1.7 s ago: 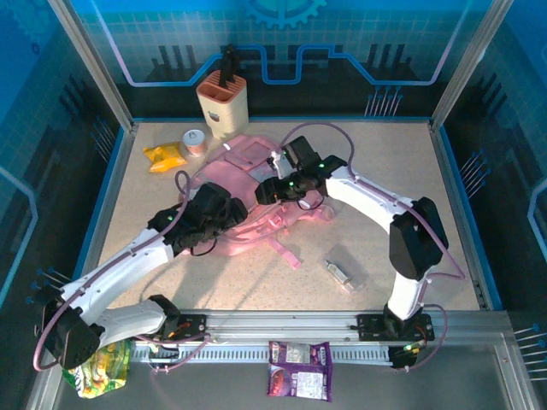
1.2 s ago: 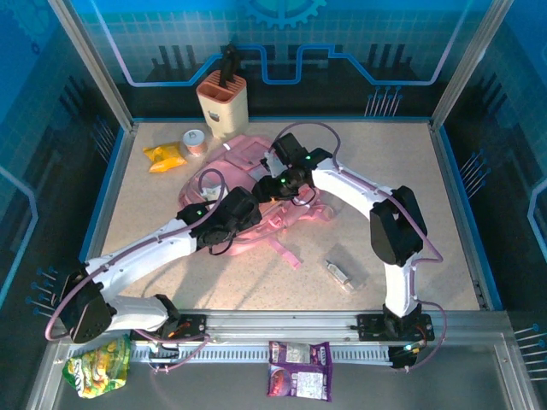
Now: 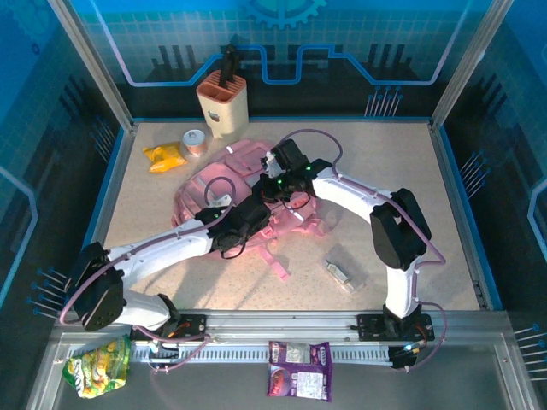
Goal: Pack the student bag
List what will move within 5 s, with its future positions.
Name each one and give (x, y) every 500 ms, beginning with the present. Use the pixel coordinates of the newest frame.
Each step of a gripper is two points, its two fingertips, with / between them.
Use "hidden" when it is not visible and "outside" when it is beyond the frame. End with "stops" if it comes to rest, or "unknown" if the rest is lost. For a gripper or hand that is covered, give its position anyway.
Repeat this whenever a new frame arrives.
pink backpack: (244, 200) (243, 200) (242, 200) (242, 200) (242, 201) (242, 201) (244, 201) (249, 200) (254, 199) stops
robot's left gripper: (230, 235)/(256, 217) (223, 236)/(248, 216) (220, 235)/(237, 223) (227, 229)/(242, 218) (235, 226)/(241, 221) (233, 224)/(233, 224) (222, 226)/(222, 226) (263, 224)/(263, 224) (269, 223)/(270, 223) (269, 223)/(270, 223) (256, 224)/(256, 224)
robot's right gripper: (252, 199)/(252, 199) (250, 200)/(251, 200) (249, 200)/(250, 200) (249, 200)/(250, 200) (249, 200)/(250, 200) (251, 200)/(251, 200) (257, 197)/(257, 197) (272, 170)/(278, 172) (278, 197)/(290, 204) (270, 203)/(277, 209) (279, 206)/(280, 207)

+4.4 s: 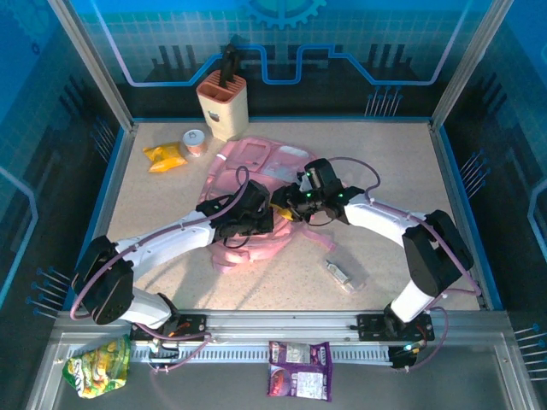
robot's left gripper: (269, 223)/(270, 223) (261, 225)/(262, 225) (236, 218)/(237, 218) (265, 232)/(266, 233) (267, 231)/(267, 231) (265, 230)/(265, 230) (243, 236)/(243, 236) (234, 232)/(239, 232) (235, 247)/(262, 246) (252, 256)/(279, 254) (258, 256)/(286, 254)
robot's right gripper: (270, 204)/(278, 211) (276, 207)/(277, 207) (285, 197)/(286, 197) (282, 178)/(291, 181) (276, 199)/(286, 204) (280, 200)/(281, 201) (287, 191)/(288, 192) (289, 191)/(294, 193) (304, 224)/(330, 225) (326, 260)/(356, 261) (327, 281)/(357, 283)

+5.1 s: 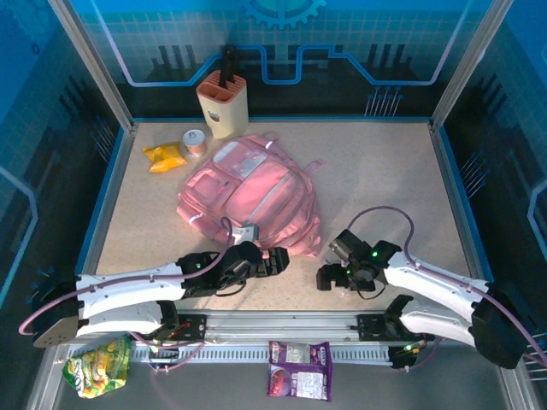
pink backpack: (250, 196) (250, 196) (250, 196) (250, 196) (250, 196) (250, 196) (250, 196) (250, 196) (251, 196) (256, 198) (262, 201)
stapler in clear plastic box: (340, 276) hidden hidden hidden hidden (332, 243) (331, 239) (330, 236) (325, 230) (311, 214) (296, 193)
robot's left gripper: (257, 258)/(284, 255) (253, 256)/(279, 253) (253, 258)/(280, 254) (253, 258)/(280, 254) (245, 255)/(273, 253) (243, 220)/(275, 230) (260, 207)/(284, 221) (262, 205)/(278, 214) (254, 195)/(266, 200) (263, 196)/(264, 196) (274, 194)/(274, 194)
robot's right gripper: (323, 284)/(353, 285) (319, 286)/(345, 281) (327, 293)/(346, 289) (328, 293)/(343, 289) (330, 289)/(342, 286) (334, 271)/(347, 269) (330, 261)/(342, 259) (329, 260)/(342, 258) (327, 255)/(339, 252) (311, 239)/(323, 235) (294, 211)/(306, 209)

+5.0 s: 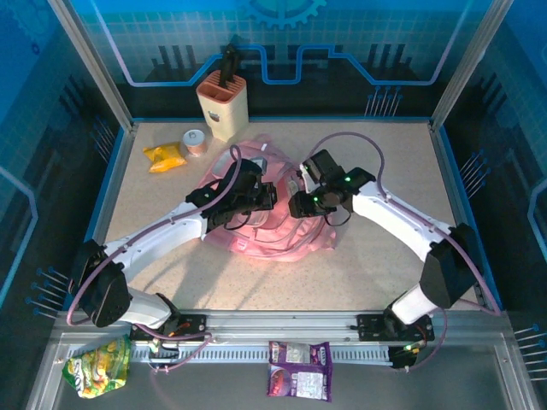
robot's left gripper: (274, 194)/(274, 194) (273, 194)/(274, 194) (272, 193)/(272, 193) (273, 195)/(274, 195) (274, 195)/(274, 195) (262, 205)/(277, 201) (233, 225)/(250, 218) (238, 223)/(247, 217) (240, 223)/(246, 218) (240, 222)/(245, 218) (233, 220)/(236, 217)
robot's right gripper: (294, 211)/(306, 209) (280, 206)/(294, 206) (273, 209)/(280, 210) (283, 208)/(287, 208) (276, 210)/(280, 210) (294, 222)/(308, 218) (279, 254)/(297, 245) (259, 250)/(274, 245) (253, 245)/(263, 243) (257, 240)/(259, 239) (281, 240)/(281, 240)

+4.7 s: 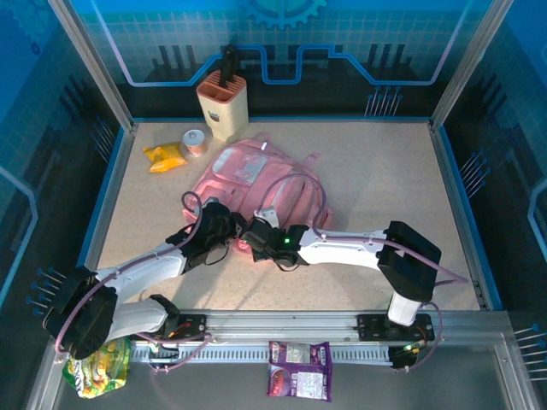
pink backpack: (258, 201) (258, 200) (259, 200) (258, 200) (250, 203) (237, 210) (237, 210) (237, 210) (238, 211) (243, 217) (250, 220)
robot's left gripper: (239, 223)/(242, 220) (229, 222)/(237, 216) (255, 233)/(264, 221) (266, 226)/(266, 225) (246, 227)/(246, 226) (214, 232)/(215, 232) (215, 233)/(215, 232) (215, 232)/(215, 232) (212, 231)/(213, 230) (205, 225)/(206, 224) (205, 222)/(214, 209)
robot's right gripper: (264, 241)/(265, 241) (286, 238)/(286, 238) (283, 239)/(283, 239) (288, 238)/(288, 238) (299, 221)/(300, 221) (284, 228)/(289, 225) (258, 237)/(267, 226) (257, 234)/(261, 229) (284, 216)/(285, 215) (275, 244)/(275, 244) (264, 255)/(265, 255)

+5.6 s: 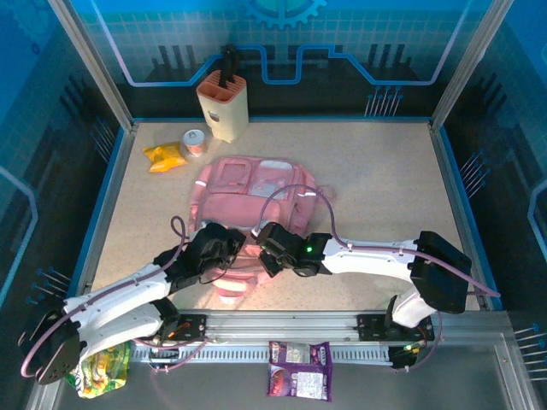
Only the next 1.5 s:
robot's left gripper: (239, 243)/(243, 237) (235, 232)/(235, 231) (215, 233)/(234, 216) (153, 210)/(183, 197)
robot's right gripper: (266, 254)/(267, 254) (282, 228)/(282, 228) (287, 214)/(313, 200) (368, 206)/(399, 208)

